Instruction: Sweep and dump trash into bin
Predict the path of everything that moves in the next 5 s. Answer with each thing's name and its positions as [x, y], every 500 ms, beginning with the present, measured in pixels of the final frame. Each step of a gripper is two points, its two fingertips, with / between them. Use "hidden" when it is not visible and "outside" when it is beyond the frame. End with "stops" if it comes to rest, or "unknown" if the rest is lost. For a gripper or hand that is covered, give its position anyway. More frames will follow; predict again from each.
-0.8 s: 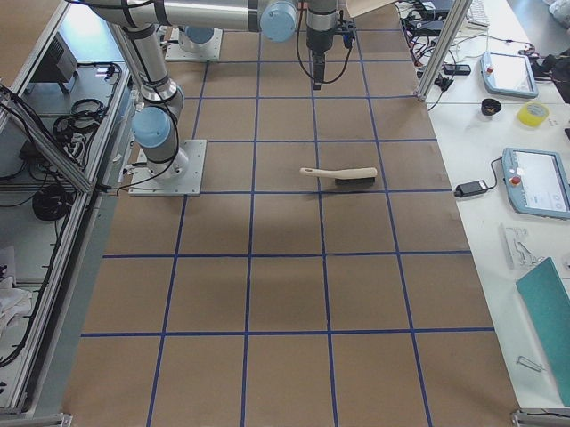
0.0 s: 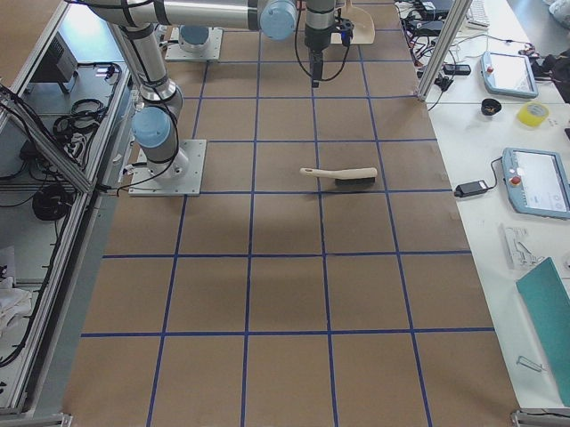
beige dustpan: [356, 25] [351, 32] [345, 39] [340, 47] stops
robot's left gripper: outside [341, 5]/[347, 6] [337, 12]/[344, 13] [334, 12]/[340, 13] [331, 15]/[338, 16] [331, 14]/[338, 15] [329, 12]/[341, 13] [335, 3]/[353, 2] outside outside outside

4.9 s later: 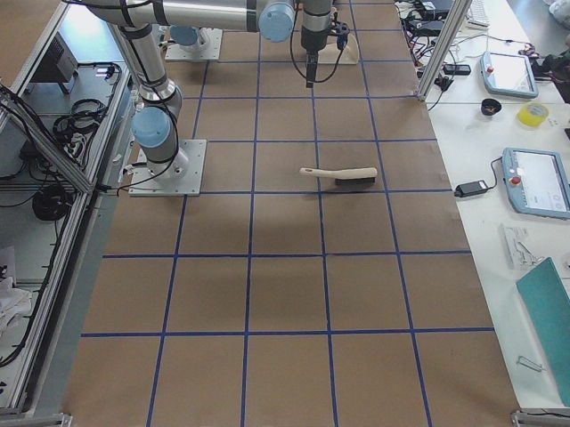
robot's left gripper: outside outside outside outside outside/[321, 0] outside/[323, 0] outside/[323, 0] outside outside/[325, 2] outside/[326, 4] outside/[323, 6]

